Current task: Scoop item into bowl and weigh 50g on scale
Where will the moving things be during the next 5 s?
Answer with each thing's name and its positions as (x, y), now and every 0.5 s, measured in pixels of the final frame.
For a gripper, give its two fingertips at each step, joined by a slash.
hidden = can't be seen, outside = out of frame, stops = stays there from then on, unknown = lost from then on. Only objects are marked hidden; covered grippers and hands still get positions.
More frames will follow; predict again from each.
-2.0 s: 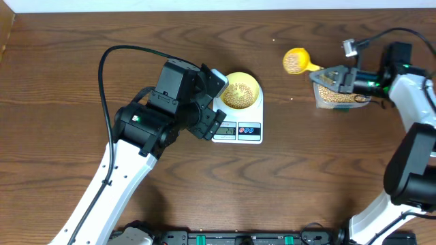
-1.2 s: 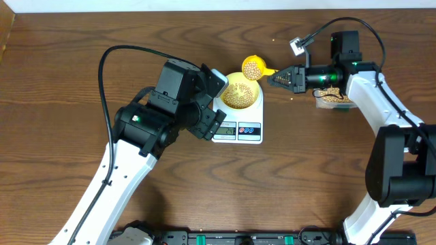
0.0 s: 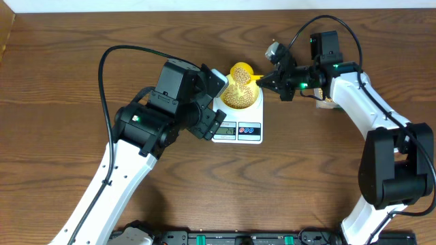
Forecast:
yellow measuring scoop: (244, 73) (244, 74) (243, 75) (243, 76) (262, 71) (304, 60) (337, 57) (345, 75) (339, 80) (338, 82) (346, 84)
robot's right gripper: (258, 82)/(258, 82) (258, 82)/(258, 82) (258, 82)/(258, 82) (258, 82)/(258, 82) (259, 78)/(259, 78) (299, 50)/(299, 50) (348, 75)/(348, 75) (349, 90)/(349, 90) (341, 99)/(341, 99) (337, 96)/(337, 96) (343, 94)/(343, 94)

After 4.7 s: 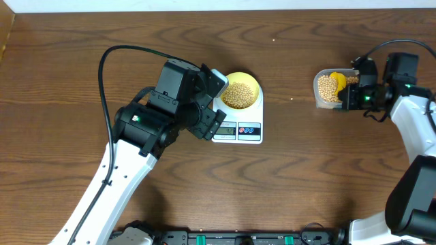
yellow measuring scoop: (339, 82) (349, 84) (353, 80) (324, 72) (295, 67) (268, 66) (255, 65) (248, 68) stops
robot's right gripper: (339, 95)/(339, 95) (350, 94)/(350, 94) (358, 90)/(358, 90) (345, 83)/(345, 83) (302, 77)/(302, 77) (274, 77)/(274, 77) (265, 76)/(265, 76) (257, 81)/(257, 81) (255, 81)/(255, 81) (255, 81)/(255, 81) (257, 78)/(257, 78)

